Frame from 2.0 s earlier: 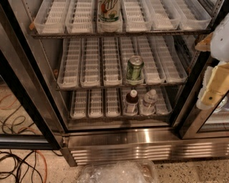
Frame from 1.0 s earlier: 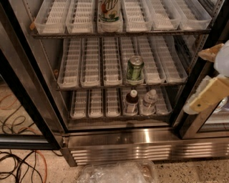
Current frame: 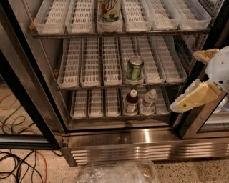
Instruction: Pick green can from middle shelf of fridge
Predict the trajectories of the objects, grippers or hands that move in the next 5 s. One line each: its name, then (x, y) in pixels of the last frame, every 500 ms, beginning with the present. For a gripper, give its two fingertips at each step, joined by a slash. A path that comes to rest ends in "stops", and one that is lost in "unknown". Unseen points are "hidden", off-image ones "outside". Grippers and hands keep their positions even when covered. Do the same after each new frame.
robot gripper: (172, 108)/(194, 54) (165, 109)/(193, 58) (151, 110)/(186, 63) (144, 109)/(183, 67) (142, 107)/(182, 65) (143, 103)/(186, 71) (150, 105)/(195, 83) (156, 108)/(200, 91) (151, 111)/(195, 95) (144, 115)/(189, 97) (133, 120)/(177, 96)

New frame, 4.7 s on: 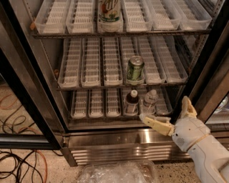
robot gripper: (141, 117)/(186, 97) (130, 121)/(174, 96) (122, 123)/(165, 94) (122, 111)/(165, 87) (123, 108)/(165, 87) (122, 107)/(164, 86) (120, 107)/(162, 84) (117, 103)/(160, 81) (113, 97)/(156, 79) (115, 93)/(152, 79) (121, 89)/(145, 79)

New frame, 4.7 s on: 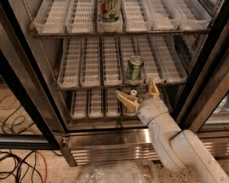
robot gripper: (116, 92)/(150, 79) (123, 87)/(143, 80) (125, 86)/(141, 80) (122, 84)/(142, 77) (122, 81)/(144, 74) (124, 75)/(145, 69) (124, 72)/(145, 66) (124, 69)/(146, 65) (123, 65)/(146, 62) (125, 65)/(145, 62) (126, 65)/(145, 62)

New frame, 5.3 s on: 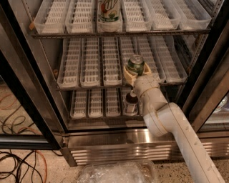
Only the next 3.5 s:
green can: (135, 68) (135, 65) (135, 62) (137, 60) (137, 64) (135, 69) (132, 74) (132, 76)
robot gripper: (126, 65)/(144, 62) (125, 62)/(144, 60) (124, 60)/(145, 57) (125, 60)/(147, 56) (125, 65)/(147, 60) (122, 72)/(146, 64) (120, 79)/(143, 69) (119, 83)/(143, 71)

